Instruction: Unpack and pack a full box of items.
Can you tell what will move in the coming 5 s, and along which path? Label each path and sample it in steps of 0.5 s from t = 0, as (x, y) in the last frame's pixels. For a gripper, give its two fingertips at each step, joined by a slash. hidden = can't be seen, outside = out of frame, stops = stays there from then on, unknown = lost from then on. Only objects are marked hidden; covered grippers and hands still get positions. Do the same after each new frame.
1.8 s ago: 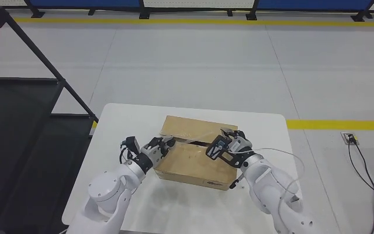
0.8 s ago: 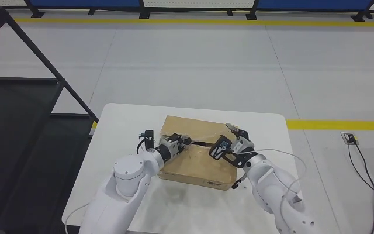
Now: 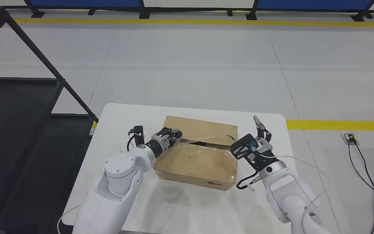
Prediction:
clear packing tape strip: (198, 139) (198, 140) (198, 143) (198, 144) (198, 145) (193, 148) (192, 149) (193, 150) (194, 148) (196, 146) (198, 144)
robot's left gripper: (178, 130)/(178, 130) (182, 142)/(184, 119) (187, 144)/(190, 115) (195, 146)/(201, 117) (200, 143)/(204, 115) (191, 143)/(188, 113) (182, 140)/(177, 110) (175, 156)/(183, 133) (190, 157)/(200, 134) (203, 152)/(212, 127) (209, 147)/(217, 121)
robot's right gripper: (225, 139)/(257, 116) (232, 143)/(268, 120) (235, 144)/(271, 122) (238, 143)/(274, 122) (229, 148)/(261, 121) (221, 159)/(249, 127) (224, 182)/(241, 142) (228, 163)/(250, 133) (236, 163)/(258, 134) (237, 162)/(259, 135) (232, 181)/(247, 144)

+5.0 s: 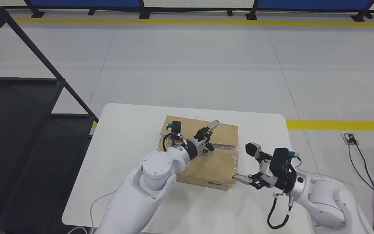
robot's left gripper: (209, 147)/(217, 121) (211, 144)/(217, 118) (187, 134)/(178, 108) (167, 140)/(151, 116) (164, 139)/(148, 115) (161, 140)/(143, 116) (158, 140)/(139, 117) (146, 141)/(121, 119) (130, 144)/(100, 125) (120, 149)/(86, 131) (121, 151)/(88, 133)
robot's right gripper: (232, 181)/(247, 144) (230, 159)/(245, 135) (259, 134)/(244, 132) (226, 137)/(228, 143) (226, 144)/(226, 144) (227, 142)/(227, 142) (223, 146)/(223, 146) (211, 144)/(211, 144) (193, 141)/(193, 142) (175, 138)/(176, 138) (167, 136)/(167, 136)

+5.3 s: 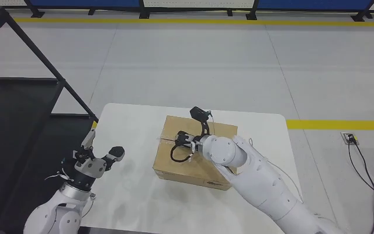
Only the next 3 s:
robot's left gripper: (123, 150)/(91, 131) (128, 146)/(98, 125) (131, 143)/(102, 121) (135, 141)/(108, 118) (137, 140)/(111, 117) (137, 141)/(111, 118) (135, 139)/(107, 117)
robot's right gripper: (174, 136)/(175, 136) (201, 140)/(201, 140) (217, 146)/(217, 146) (227, 149)/(228, 150) (235, 150)/(236, 150) (242, 150)/(242, 150) (251, 150)/(251, 150)

